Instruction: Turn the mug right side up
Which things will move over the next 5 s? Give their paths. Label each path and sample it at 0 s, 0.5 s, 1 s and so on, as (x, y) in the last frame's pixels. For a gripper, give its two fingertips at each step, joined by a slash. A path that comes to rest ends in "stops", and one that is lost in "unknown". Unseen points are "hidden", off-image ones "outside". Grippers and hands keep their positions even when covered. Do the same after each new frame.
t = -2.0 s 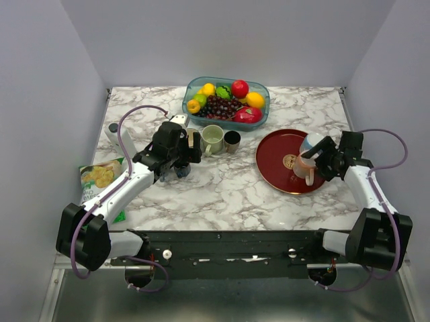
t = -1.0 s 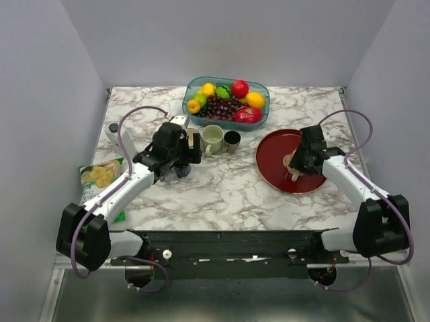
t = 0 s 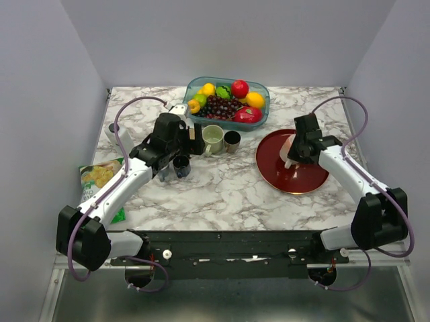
pink mug: (292, 149) (261, 119) (248, 83) (245, 76) (245, 74) (249, 77) (226, 99) (208, 141) (205, 161) (206, 165) (206, 166)
robot's left gripper: (184, 142)/(205, 144) (204, 128)/(222, 131) (227, 108)/(239, 108) (241, 98)/(246, 95) (246, 96)/(247, 94) (245, 98)/(246, 97) (221, 115)/(223, 115) (200, 161)/(202, 162) (201, 170)/(203, 170) (200, 174)/(203, 175) (195, 174)/(207, 177)
robot's right gripper: (291, 157)/(293, 158) (263, 128)/(265, 129) (251, 95)/(251, 95) (249, 93)/(249, 94) (248, 92)/(248, 93) (244, 95)/(248, 98) (255, 107)/(271, 113) (281, 119)/(302, 128) (276, 127)/(298, 136) (275, 134)/(296, 142) (273, 139)/(295, 145)

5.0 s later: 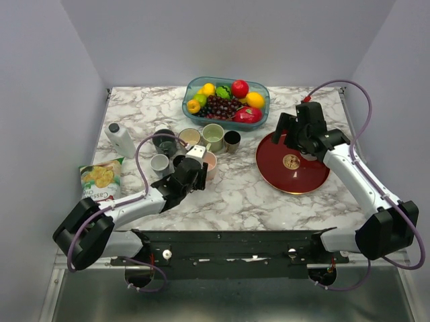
light blue mug: (312, 147) (312, 147) (312, 147) (312, 147) (311, 147) (308, 146) (305, 145) (305, 144) (300, 134) (283, 104) (267, 80)
robot's left gripper: (196, 174)/(206, 177) (188, 156)/(210, 161) (193, 143)/(215, 149) (190, 140)/(211, 145) (190, 140)/(211, 145) (188, 144)/(208, 148) (187, 144)/(208, 148) (187, 144)/(207, 148) (193, 141)/(213, 145) (218, 120)/(235, 127) (243, 98)/(253, 103)
robot's right gripper: (273, 138)/(295, 145) (288, 134)/(312, 133) (301, 145)/(323, 146) (306, 149)/(328, 151) (306, 149)/(328, 149) (301, 151)/(318, 152) (304, 153)/(310, 154) (307, 152)/(307, 152) (302, 148)/(302, 148) (284, 115)/(284, 115) (268, 90)/(268, 90)

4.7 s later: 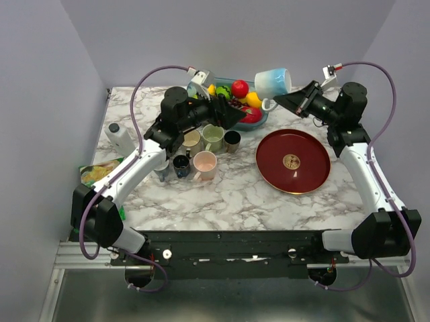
light blue mug: (273, 84) (261, 76) (255, 71) (256, 72) (245, 88) (237, 125) (232, 160) (233, 164) hidden hidden (233, 164)
robot's left gripper: (231, 106)/(246, 113) (250, 97)/(257, 100) (256, 95)/(258, 96) (256, 96)/(256, 96) (245, 109)/(246, 109) (226, 157)/(228, 158) (221, 175)/(223, 176) (225, 175)/(227, 176) (225, 178)/(229, 180) (219, 172)/(239, 180) (212, 130)/(237, 138)
robot's right gripper: (276, 99)/(276, 99) (263, 88)/(263, 88) (260, 89)/(260, 89) (259, 91)/(259, 91) (259, 108)/(268, 111) (278, 119)/(294, 127) (277, 125)/(294, 133) (277, 133)/(293, 140) (277, 137)/(295, 144) (279, 139)/(299, 148) (285, 122)/(307, 131)

